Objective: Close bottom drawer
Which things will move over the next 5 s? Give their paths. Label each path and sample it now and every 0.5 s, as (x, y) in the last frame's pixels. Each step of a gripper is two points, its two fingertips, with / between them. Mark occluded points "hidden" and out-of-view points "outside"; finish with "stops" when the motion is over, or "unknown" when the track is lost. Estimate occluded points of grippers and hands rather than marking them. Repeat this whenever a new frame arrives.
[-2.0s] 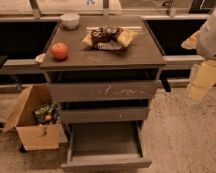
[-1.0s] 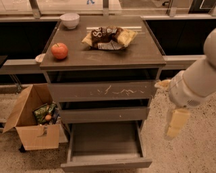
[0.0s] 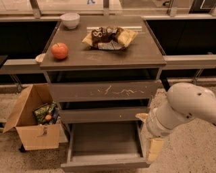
robot gripper: (136, 116)/(148, 163) (129, 126)/(143, 168) (124, 136)/(139, 172) (122, 143)/(137, 172) (122, 144)/(137, 172) (123, 146)/(138, 172) (126, 149)/(138, 172) (130, 160)/(133, 170) (132, 167)/(133, 169) (132, 170)/(133, 172) (130, 171)/(131, 172)

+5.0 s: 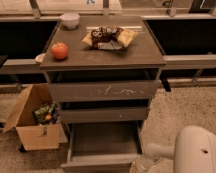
grey bottom drawer: (106, 147) (106, 146) (106, 143) (106, 141) (105, 135) (105, 135) (105, 135) (105, 135) (105, 133) (105, 130) (105, 127)
robot gripper: (130, 171)/(131, 172) (129, 170)/(130, 172) (128, 167)/(129, 170) (128, 164)/(130, 171) (127, 154)/(134, 172) (126, 154)/(132, 171) (125, 154)/(127, 166) (125, 154)/(126, 156) (123, 149)/(124, 152) (122, 144)/(123, 147) (121, 142)/(122, 146)

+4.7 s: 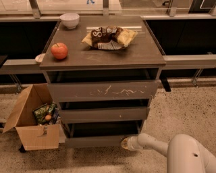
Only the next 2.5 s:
grey bottom drawer: (105, 128) (105, 126) (105, 124) (105, 122) stops
robot gripper: (121, 143)/(122, 145) (121, 141)/(122, 146) (122, 136)/(124, 152) (123, 130)/(125, 157) (126, 129)/(130, 156) (129, 128)/(135, 155)

